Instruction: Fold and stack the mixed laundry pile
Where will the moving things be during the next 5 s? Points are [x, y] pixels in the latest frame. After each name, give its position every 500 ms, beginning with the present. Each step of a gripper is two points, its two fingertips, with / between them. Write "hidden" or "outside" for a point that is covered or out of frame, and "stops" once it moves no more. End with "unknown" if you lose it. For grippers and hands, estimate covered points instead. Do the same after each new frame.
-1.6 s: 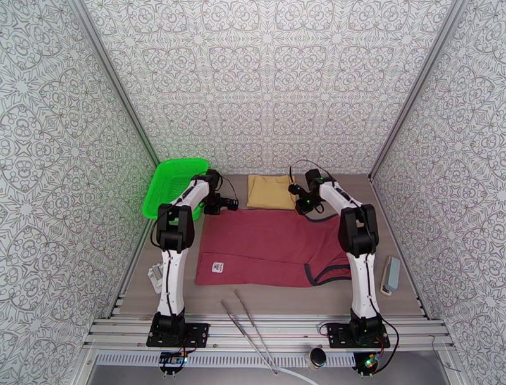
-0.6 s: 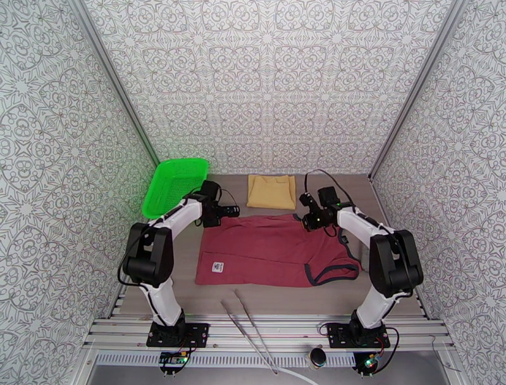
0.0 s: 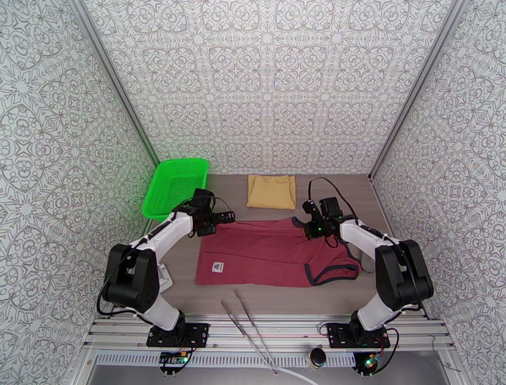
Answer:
left gripper: [207, 233]/[207, 235] [208, 242]/[208, 244] [209, 248]/[209, 250] [208, 250]/[208, 252] [208, 251]/[208, 253] [206, 251]/[206, 253] [205, 251]/[205, 253] [202, 249]/[205, 253] [198, 225]/[206, 233] [204, 213]/[220, 215] [216, 222]/[226, 225]
right gripper: [306, 235]/[307, 237] [304, 238]/[305, 243] [301, 236]/[302, 242] [294, 228]/[295, 234] [291, 224]/[292, 227] [295, 227]/[296, 228] [300, 242]/[301, 244] [300, 247]/[301, 251] [300, 224]/[300, 232] [302, 236]/[305, 242] [329, 222]/[337, 228]

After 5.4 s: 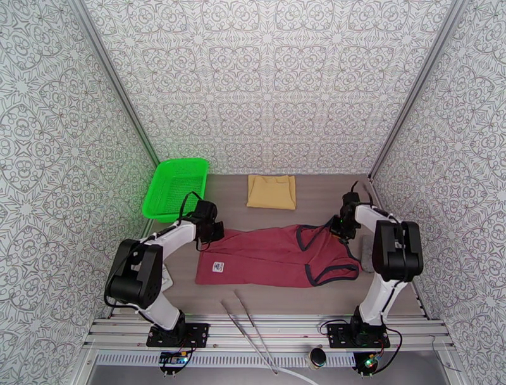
maroon tank top with dark trim: [278, 257] [285, 246] [293, 238] [293, 239] [293, 239] [295, 239] [297, 238] stops
left gripper: [213, 237]/[222, 238] [221, 233]/[222, 234] [238, 233]/[240, 234] [229, 229]/[233, 229] [220, 225]/[227, 225] [220, 228]/[227, 228] [222, 232]/[229, 232] [223, 237]/[231, 237] [225, 237]/[231, 236] stops
right gripper: [331, 232]/[342, 238] [338, 219]/[340, 220] [345, 205]/[347, 207] [347, 217]/[352, 220] [349, 229]/[356, 233] [352, 226]/[361, 231] [356, 219]/[366, 224] [360, 212]/[371, 218] [317, 229]/[326, 238] [256, 259]/[263, 273] [224, 277]/[230, 288]

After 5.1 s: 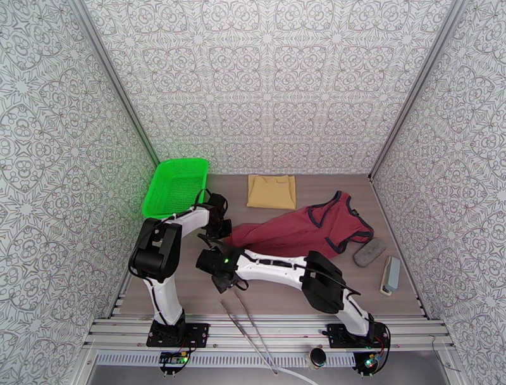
left gripper: [228, 235]/[229, 235] [228, 235]/[229, 235] [228, 235]/[229, 235] [220, 237]/[222, 237] [228, 226]/[229, 226] [258, 213]/[259, 213] [278, 216]/[279, 216] [285, 218]/[289, 218] [292, 211]/[302, 212] [278, 199]/[289, 199] [263, 226]/[271, 226]
right gripper: [219, 280]/[225, 290] [222, 281]/[227, 290] [228, 280]/[229, 282] [223, 282]/[224, 284] [229, 277]/[231, 278] [261, 268]/[262, 270] [279, 265]/[280, 267] [287, 264]/[289, 266] [291, 254]/[296, 261] [302, 250]/[306, 258] [290, 251]/[292, 259]

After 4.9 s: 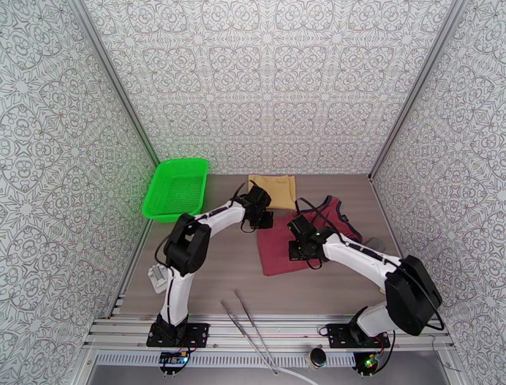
maroon tank top with dark trim: [307, 238] [307, 237] [306, 237] [306, 238] [306, 239] [306, 239] [304, 240] [284, 253] stops
left gripper: [262, 227]/[271, 227] [266, 225]/[270, 225] [268, 218]/[274, 218] [265, 227]/[275, 229] [265, 244]/[274, 246] [269, 258]/[273, 259] [266, 264]/[267, 265] [236, 239]/[237, 239] [236, 235]/[240, 235] [232, 237]/[238, 236] [229, 238]/[235, 237]
right gripper: [290, 250]/[292, 259] [291, 255]/[292, 259] [287, 257]/[288, 259] [293, 231]/[295, 237] [299, 216]/[301, 223] [299, 220]/[301, 224] [300, 228]/[300, 230] [283, 246]/[284, 247] [274, 239]/[276, 247] [269, 223]/[272, 230] [264, 210]/[267, 216]

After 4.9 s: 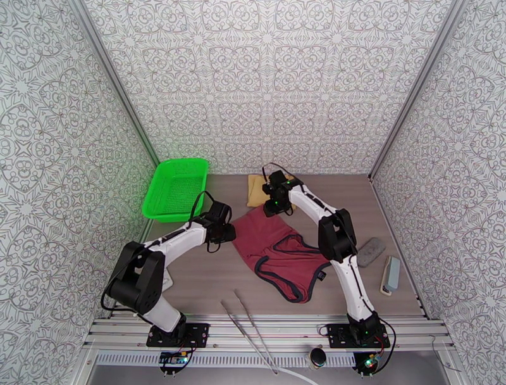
left gripper: [229, 238]/[236, 238] [230, 235]/[232, 235] [238, 224]/[240, 224] [244, 219]/[246, 219] [254, 217]/[258, 217] [256, 220]/[265, 221] [262, 241]/[275, 243] [270, 276]/[284, 277] [275, 280]/[288, 281] [280, 289]/[296, 287] [281, 284]/[296, 280]
right gripper: [265, 209]/[268, 216] [263, 212]/[264, 214] [266, 212]/[267, 213] [282, 214]/[284, 215] [290, 212]/[293, 213] [296, 211]/[298, 216] [303, 215]/[306, 224] [307, 231]/[310, 240] stops

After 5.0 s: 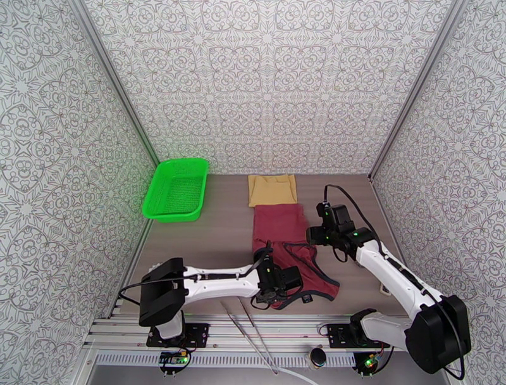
maroon tank top with dark trim: [289, 257] [289, 257] [285, 258] [282, 258] [278, 258] [277, 258] [277, 258] [277, 258] [277, 258] [277, 257] [276, 247]
left gripper: [281, 284]/[296, 280] [280, 288]/[291, 285] [273, 288]/[281, 286] [264, 287]/[269, 285] [255, 285]/[257, 284] [252, 283]/[253, 283] [249, 281]/[251, 280] [249, 281]/[251, 280] [248, 281]/[250, 280] [248, 281]/[249, 280] [247, 262]/[248, 262]
right gripper: [307, 235]/[309, 243] [307, 235]/[309, 243] [306, 236]/[307, 250] [305, 237]/[304, 259] [304, 238]/[301, 268] [304, 260]/[310, 286] [303, 284]/[318, 303] [304, 294]/[315, 308] [304, 297]/[311, 304] [303, 297]/[305, 300] [299, 277]/[301, 278]

